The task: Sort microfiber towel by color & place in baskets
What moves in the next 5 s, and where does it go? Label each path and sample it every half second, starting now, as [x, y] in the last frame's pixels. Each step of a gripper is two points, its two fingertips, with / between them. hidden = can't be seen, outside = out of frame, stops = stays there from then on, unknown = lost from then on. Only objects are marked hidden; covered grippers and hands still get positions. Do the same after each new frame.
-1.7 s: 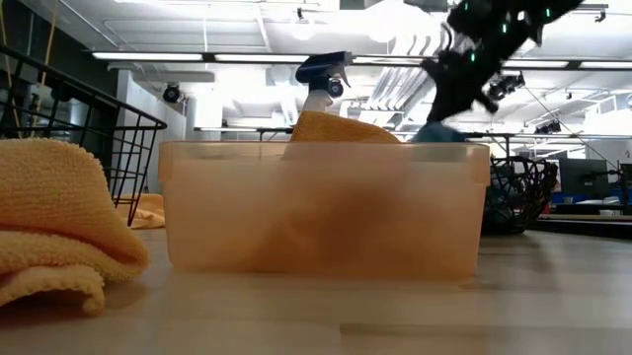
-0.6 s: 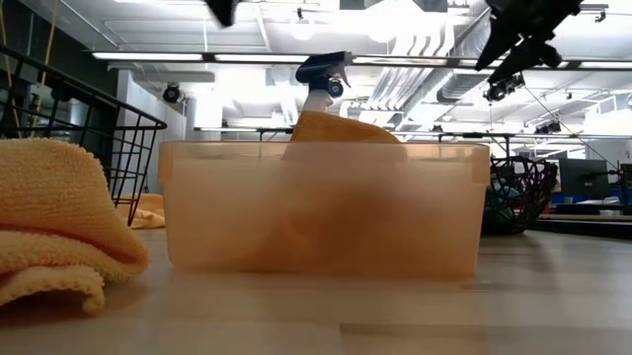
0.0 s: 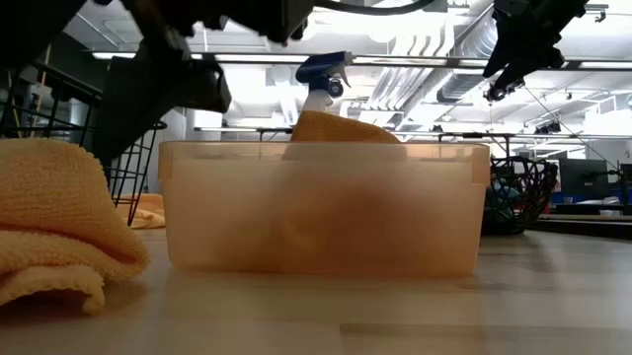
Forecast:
orange microfiber towel: [61, 225] [63, 227] [64, 228] [197, 125] [355, 24] [357, 41] [343, 104] [341, 125] [340, 145] [338, 164] [336, 183]
robot's left gripper: [100, 153]/[3, 71] [114, 190]/[34, 152] [106, 194]/[43, 174] outside outside outside outside [336, 53]/[336, 53] [393, 3]/[393, 3] [302, 166]/[302, 166] [316, 155]/[319, 147]

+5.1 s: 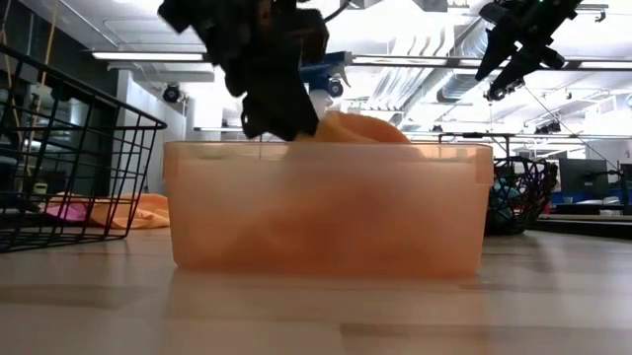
orange microfiber towel: [123, 210] [123, 210] [123, 210] [123, 210] [123, 204] [148, 169] [221, 78] [334, 59] [379, 75] [338, 90] [354, 101]
robot's left gripper: [315, 146]/[319, 132] [244, 97]/[244, 86] [113, 172]/[130, 173] [126, 192]/[127, 202] [121, 207]/[118, 212] [165, 125]/[165, 125] [207, 5]/[207, 5] outside outside outside [305, 112]/[305, 112]
robot's right gripper: [477, 81]/[491, 91] [476, 81]/[491, 91] [476, 81]/[492, 91] [471, 87]/[488, 97] [464, 95]/[482, 105] [465, 94]/[481, 105] [464, 91]/[479, 102] stops

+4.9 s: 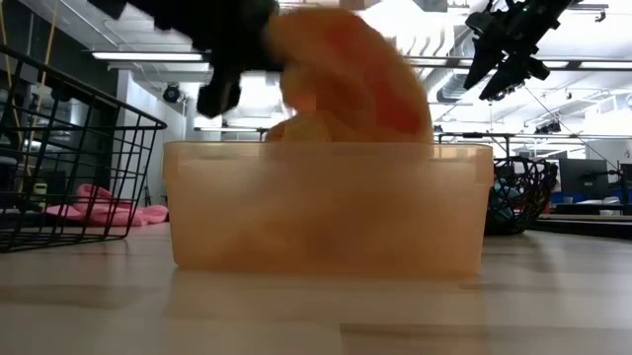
orange microfiber towel: [336, 187] [339, 197] [343, 207] [336, 205] stops
orange microfiber towel: [354, 94] [354, 129] [355, 165] [342, 152] [339, 151] [341, 158] stops
robot's left gripper: [317, 77]/[317, 77] [332, 156]/[332, 156] [341, 220]/[342, 220] [320, 149]/[324, 134] [300, 87]/[301, 59] [287, 49]/[290, 19] [268, 39]/[276, 9] [269, 38]/[276, 8] outside outside outside
robot's right gripper: [465, 90]/[480, 100] [462, 88]/[477, 98] [462, 88]/[477, 99] [462, 88]/[477, 99] [460, 86]/[475, 98] [516, 45]/[524, 75] outside outside outside outside outside

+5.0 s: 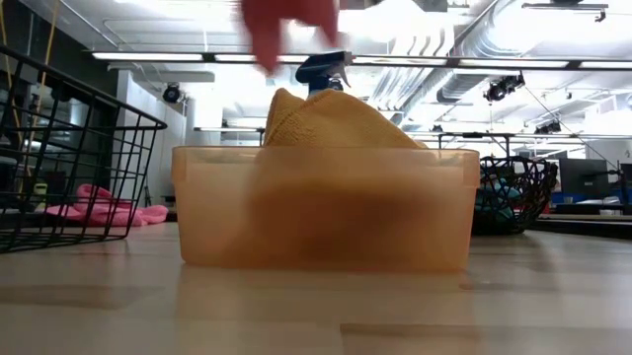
pink microfiber towel: [284, 18] [189, 92] [95, 166] [38, 210] stops
pink microfiber towel: [106, 209] [106, 209] [106, 209] [106, 209] [106, 209] [106, 209] [106, 209] [107, 210] [119, 213] [168, 184] [213, 83]
robot's left gripper: outside outside outside outside outside [197, 87]/[215, 82] [111, 181]/[136, 184] [107, 202]/[135, 202] [118, 232]/[139, 233] [190, 202]/[190, 202] [206, 31]/[206, 31]
robot's right gripper: outside outside [58, 20]/[74, 45] [137, 19]/[157, 69] [401, 81]/[387, 113] [499, 83]/[512, 128] [486, 73]/[500, 118] [485, 73]/[498, 118] [479, 70]/[494, 115] [479, 70]/[493, 114] [465, 76]/[481, 115]

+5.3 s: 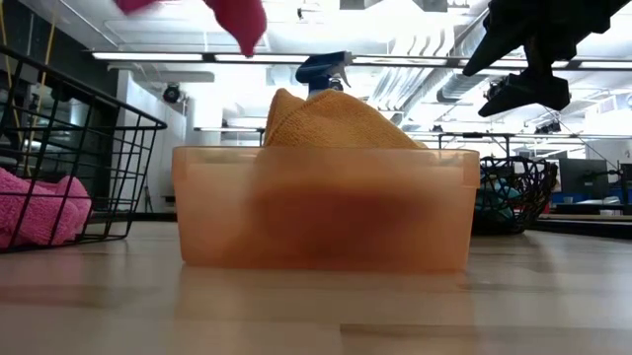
pink microfiber towel: [217, 10] [71, 51] [44, 138] [58, 134] [60, 159] [61, 173] stops
robot's left gripper: outside outside outside [38, 86]/[37, 84] [19, 70]/[1, 41] [235, 45]/[236, 22] [214, 7]/[214, 6] [197, 33]/[197, 33] [182, 79]/[182, 79] stops
robot's right gripper: [464, 76]/[480, 114] [464, 77]/[480, 115] [465, 80]/[480, 116] [466, 79]/[481, 116] [467, 77]/[482, 116] [449, 38]/[461, 86] [441, 22]/[445, 50] [460, 9]/[460, 10] [499, 2]/[499, 2] [519, 16]/[519, 16] [493, 34]/[493, 34]

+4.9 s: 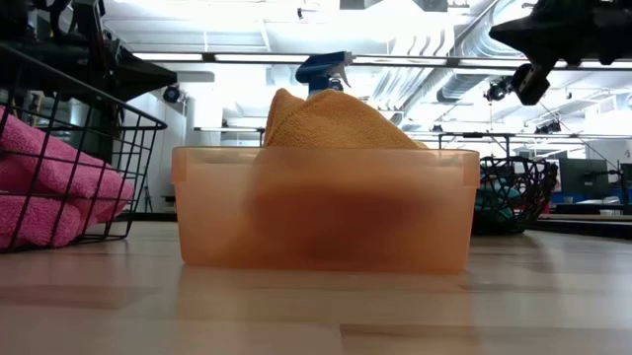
robot's left gripper: [177, 78]/[177, 78] [177, 78]/[177, 78] [177, 79]/[177, 79] [176, 76]/[176, 76] [166, 81]/[166, 81] [166, 88]/[166, 88] [154, 72]/[154, 72] [139, 67]/[139, 67] stops
robot's right gripper: [492, 34]/[492, 34] [506, 36]/[506, 36] [504, 51]/[504, 51] [503, 74]/[503, 74] [508, 84]/[508, 84] stops

